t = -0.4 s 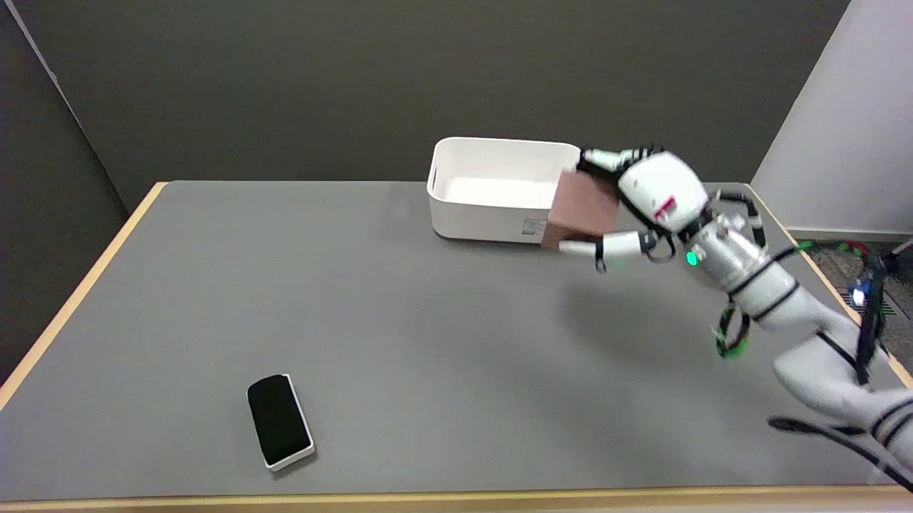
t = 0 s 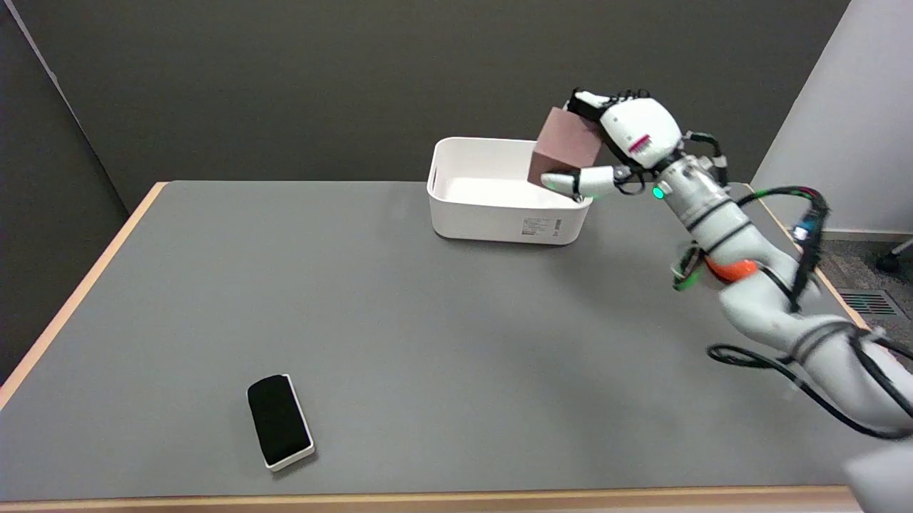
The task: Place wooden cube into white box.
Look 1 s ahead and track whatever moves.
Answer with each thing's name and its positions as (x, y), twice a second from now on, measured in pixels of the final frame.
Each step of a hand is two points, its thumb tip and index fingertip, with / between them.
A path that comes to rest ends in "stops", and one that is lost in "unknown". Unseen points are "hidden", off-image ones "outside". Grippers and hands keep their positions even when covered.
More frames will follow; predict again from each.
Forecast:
reddish-brown wooden cube: (565, 151) (536, 143) (534, 182)
white robot hand: (544, 180)/(566, 108) (514, 160)/(542, 104) (524, 141)/(535, 88)

